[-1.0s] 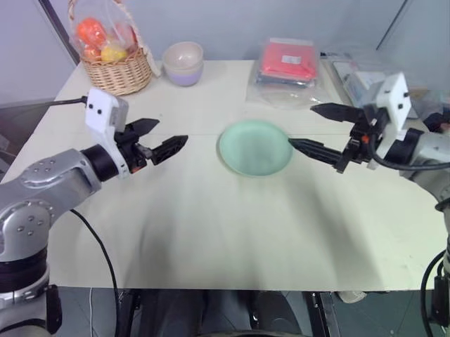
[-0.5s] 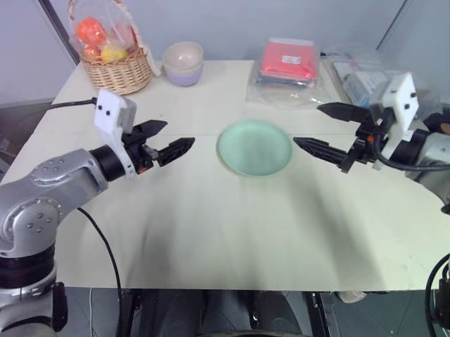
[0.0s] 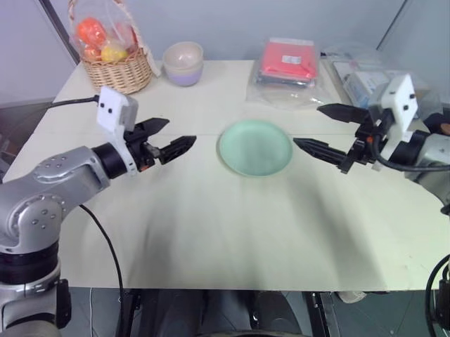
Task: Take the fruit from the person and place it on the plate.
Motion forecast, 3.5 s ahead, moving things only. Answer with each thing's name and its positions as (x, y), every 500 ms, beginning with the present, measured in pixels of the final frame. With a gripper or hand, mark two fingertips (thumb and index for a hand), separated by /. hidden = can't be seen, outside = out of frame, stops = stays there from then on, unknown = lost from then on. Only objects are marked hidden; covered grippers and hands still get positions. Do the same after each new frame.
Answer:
yellow pear: hidden (420, 53) (226, 67) (208, 70) (201, 71) (200, 73) (215, 82) (254, 117)
left gripper: (169, 121)/(197, 137) (172, 121)/(199, 138) (172, 115)/(199, 131) (181, 95)/(209, 102) (186, 91)/(212, 93) (191, 88)/(213, 90) (205, 96)/(225, 101) (244, 126)/(258, 134)
right gripper: (316, 108)/(292, 139) (316, 107)/(292, 139) (319, 99)/(293, 131) (311, 94)/(285, 122) (312, 92)/(284, 119) (318, 93)/(289, 119) (320, 97)/(291, 123) (328, 104)/(296, 129)
person's hand: outside (398, 62)/(394, 48) (209, 51)/(212, 48) (191, 61)/(190, 55) (182, 65)/(181, 56) (182, 68)/(180, 56) outside (411, 139)/(412, 133)

